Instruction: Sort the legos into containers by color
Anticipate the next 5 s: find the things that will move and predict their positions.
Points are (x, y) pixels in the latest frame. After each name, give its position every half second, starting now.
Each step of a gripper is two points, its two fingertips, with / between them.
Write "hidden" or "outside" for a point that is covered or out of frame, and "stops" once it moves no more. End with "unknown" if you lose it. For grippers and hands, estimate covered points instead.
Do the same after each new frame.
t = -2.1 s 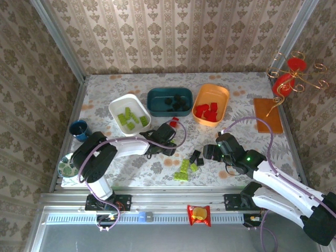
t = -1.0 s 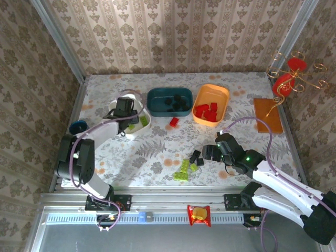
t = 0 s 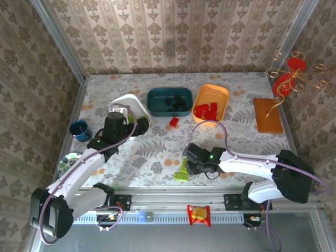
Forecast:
green lego brick: (184, 166) (184, 166) (184, 166) (184, 166) (184, 166) (184, 166) (184, 163) (184, 160) hidden hidden (138, 115)
robot's left gripper: (128, 123)/(145, 120) (128, 127)/(146, 125) (125, 134)/(141, 131) (122, 138)/(139, 135) (145, 141)/(160, 143) (175, 155)/(186, 163) (177, 161)/(186, 170) (175, 159)/(178, 162) (141, 121)/(146, 121) (127, 113)/(132, 112) (129, 108)/(142, 104)
robot's right gripper: (190, 168)/(197, 165) (191, 165)/(195, 163) (153, 125)/(157, 124) (134, 117)/(143, 115) (161, 116)/(172, 115) (200, 130)/(213, 130) (207, 129)/(220, 130) (207, 130)/(220, 131) (205, 130)/(218, 131) (204, 133)/(217, 134) (201, 138)/(215, 139)

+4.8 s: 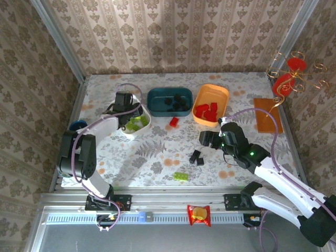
green lego brick: (138, 118) (138, 111) (138, 111) (138, 111) (138, 111) (138, 111) hidden (138, 112) stops
green lego brick: (181, 176) (181, 176) (181, 176) (182, 178) hidden hidden (128, 122) (128, 127) hidden hidden hidden
robot's left gripper: (128, 111)/(138, 108) (136, 110)/(151, 108) (130, 124)/(147, 123) (127, 128)/(143, 126) (125, 128)/(142, 125) (120, 130)/(137, 127) (120, 130)/(137, 127) (129, 133)/(145, 130) (137, 133)/(153, 132) stops
robot's right gripper: (202, 134)/(216, 136) (195, 148)/(208, 147) (175, 175)/(186, 167) (176, 178)/(182, 171) (173, 166)/(177, 163) (146, 122)/(150, 120) (131, 112)/(142, 110) (158, 124)/(170, 123) (183, 158)/(196, 156) (184, 170)/(196, 168) (189, 160)/(198, 158)

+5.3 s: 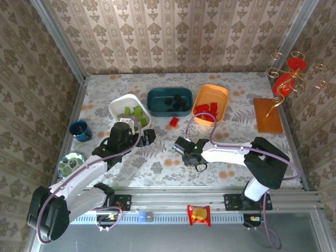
robot's left gripper: (138, 133)/(153, 132) (137, 133)/(153, 132) (140, 135)/(155, 134) (150, 135)/(165, 137) (181, 143)/(192, 150) (188, 148)/(197, 157) (191, 146)/(198, 154) (192, 146)/(196, 150) (169, 109)/(174, 111) (164, 96)/(174, 98) (157, 100)/(174, 102)
robot's right gripper: (190, 159)/(195, 158) (180, 130)/(185, 130) (170, 101)/(176, 101) (174, 102)/(186, 102) (204, 131)/(218, 133) (216, 134)/(230, 137) (218, 133)/(232, 136) (218, 134)/(232, 137) (218, 135)/(231, 139) (215, 144)/(229, 148) (205, 152)/(219, 155)

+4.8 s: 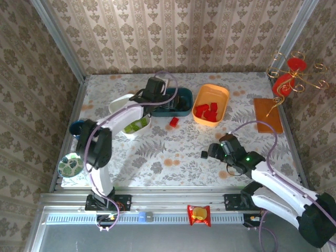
black lego brick: (204, 154) hidden hidden hidden hidden hidden (169, 103) (169, 103) (169, 103) (169, 103) hidden
red lego brick: (174, 122) (174, 122) (174, 122) (174, 122) (174, 122) (174, 123) (174, 123) hidden hidden hidden (207, 111)
robot's left gripper: (161, 96)/(175, 98) (154, 118)/(169, 119) (147, 129)/(162, 129) (149, 129)/(163, 130) (150, 128)/(164, 130) (169, 126)/(179, 131) (166, 124)/(176, 129) (169, 121)/(177, 125) (175, 126)/(179, 128) (207, 105)/(211, 107) (188, 103)/(203, 110)
robot's right gripper: (212, 149)/(226, 153) (199, 152)/(211, 154) (197, 152)/(202, 152) (181, 107)/(185, 108) (172, 96)/(183, 99) (190, 110)/(202, 113) (206, 114)/(219, 117) (210, 115)/(223, 118) (216, 119)/(230, 124) (222, 130)/(236, 135) (217, 133)/(234, 138)

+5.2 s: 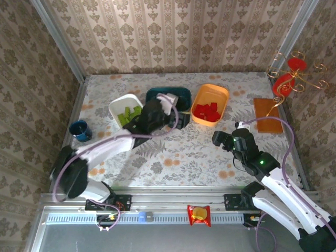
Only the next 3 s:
robot's left gripper: (172, 106)/(188, 114) (118, 120)/(139, 121) (99, 117)/(118, 119) (103, 118)/(122, 119) stops
robot's right gripper: (217, 133)/(234, 138) (220, 132)/(238, 138) (225, 129)/(244, 134) (227, 128)/(246, 133) (234, 124)/(254, 129) (232, 122)/(251, 125) (227, 116)/(245, 117)

